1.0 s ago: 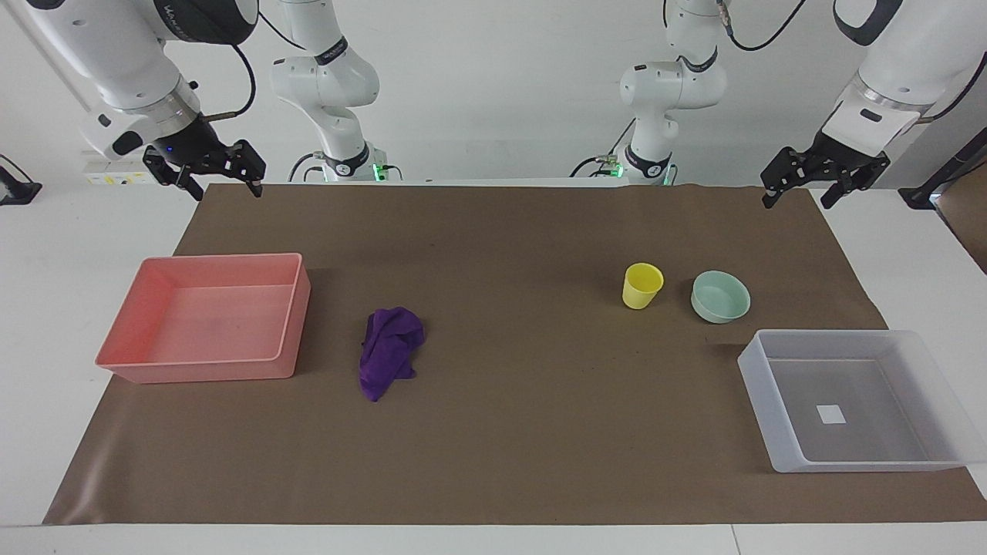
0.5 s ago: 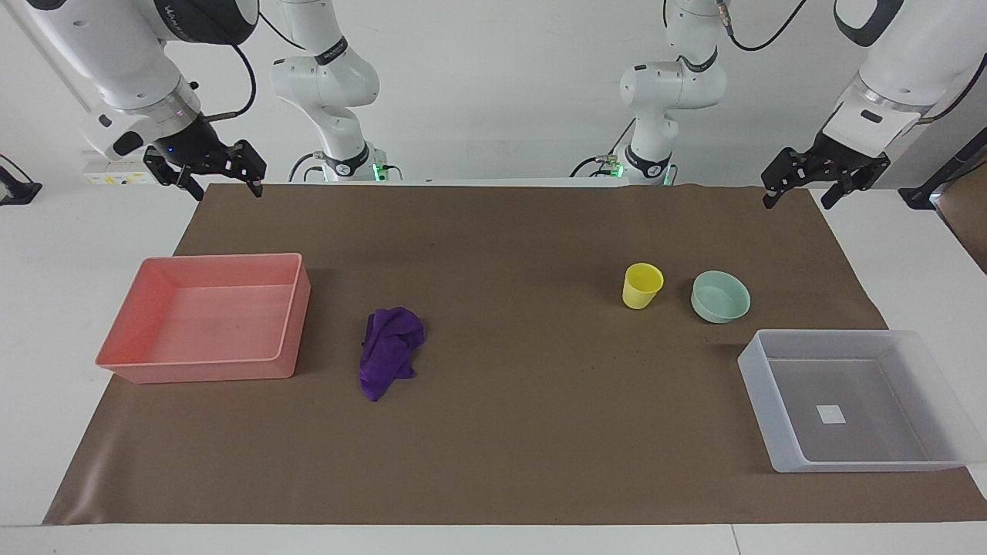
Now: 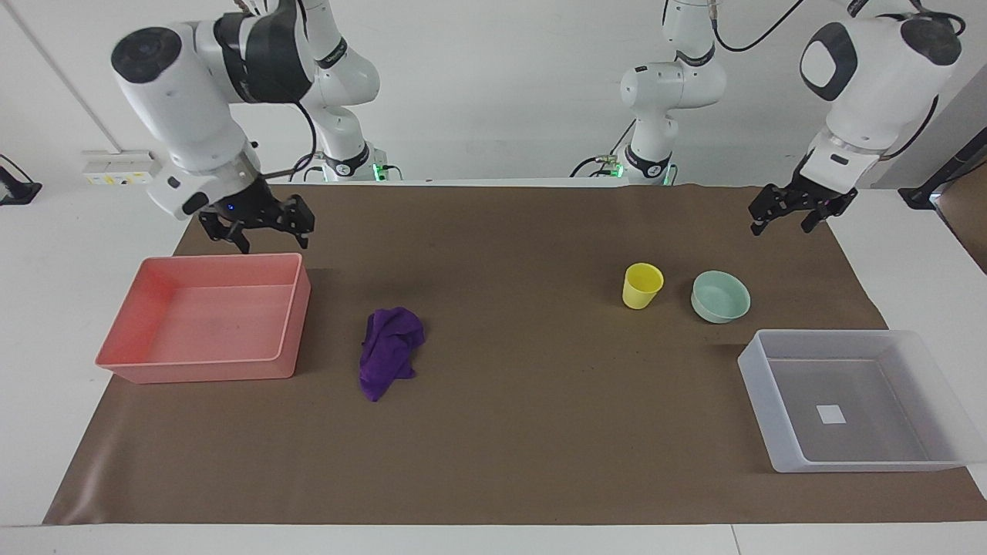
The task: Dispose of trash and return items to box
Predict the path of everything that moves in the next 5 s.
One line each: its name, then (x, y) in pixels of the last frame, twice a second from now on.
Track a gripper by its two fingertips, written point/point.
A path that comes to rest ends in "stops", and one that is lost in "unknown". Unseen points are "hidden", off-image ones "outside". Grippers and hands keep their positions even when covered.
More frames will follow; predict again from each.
purple cloth: (390, 348) (390, 348) (390, 350) (383, 347) (336, 304) (243, 264) (204, 270) (225, 300) (237, 315) stops
pale green bowl: (720, 296) (720, 296) (720, 296) (711, 287) (767, 265) (820, 350) (826, 400) (818, 402) stops
robot's left gripper: (758, 232)/(804, 230) (727, 266)/(764, 262) (719, 289)/(741, 286) (730, 288)/(733, 287) (799, 256)/(801, 256) (861, 356)/(862, 356) (840, 393)/(841, 393) (837, 387)/(861, 380) (739, 297)/(782, 291) (635, 278)/(674, 272) (640, 273)/(668, 268)
robot's right gripper: (248, 249)/(302, 244) (345, 328)/(393, 323) (365, 340)/(399, 337) (376, 330)/(381, 330) (330, 278)/(335, 278) (221, 235)/(227, 235) (196, 255)/(201, 255) (215, 285)/(225, 285) (198, 278)/(242, 276) (213, 247)/(263, 245) (201, 191)/(254, 188)

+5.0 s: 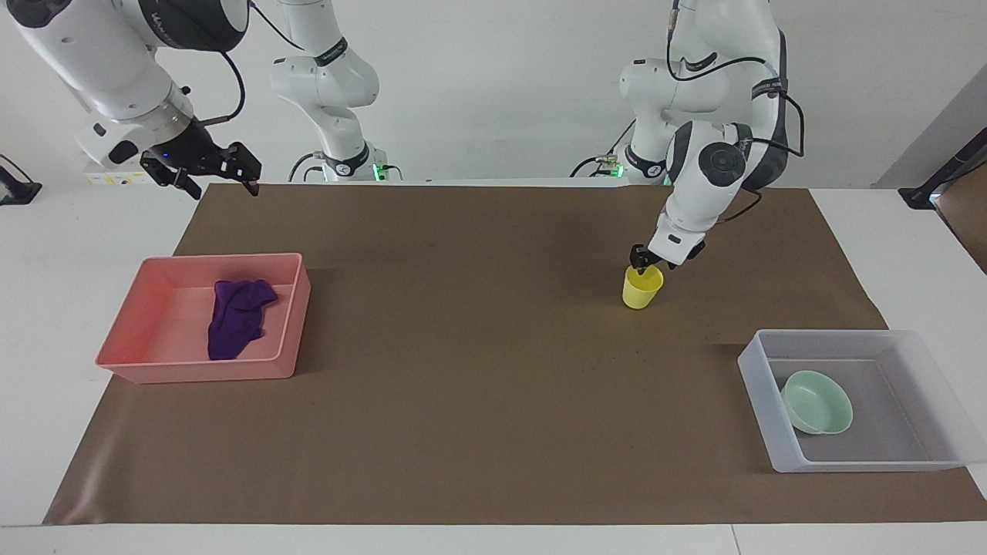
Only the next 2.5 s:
yellow cup: (642, 285) (646, 284) (708, 302) (813, 342) (818, 385) (820, 388)
robot's left gripper: (639, 273)/(669, 268) (653, 278)/(655, 277) (723, 283)/(724, 282) (835, 335)/(836, 334) (825, 372)/(826, 370) (841, 368)/(857, 346)
robot's right gripper: (201, 193)/(254, 191) (204, 175)/(257, 172) (205, 169)/(257, 166) (199, 176)/(253, 174) stops

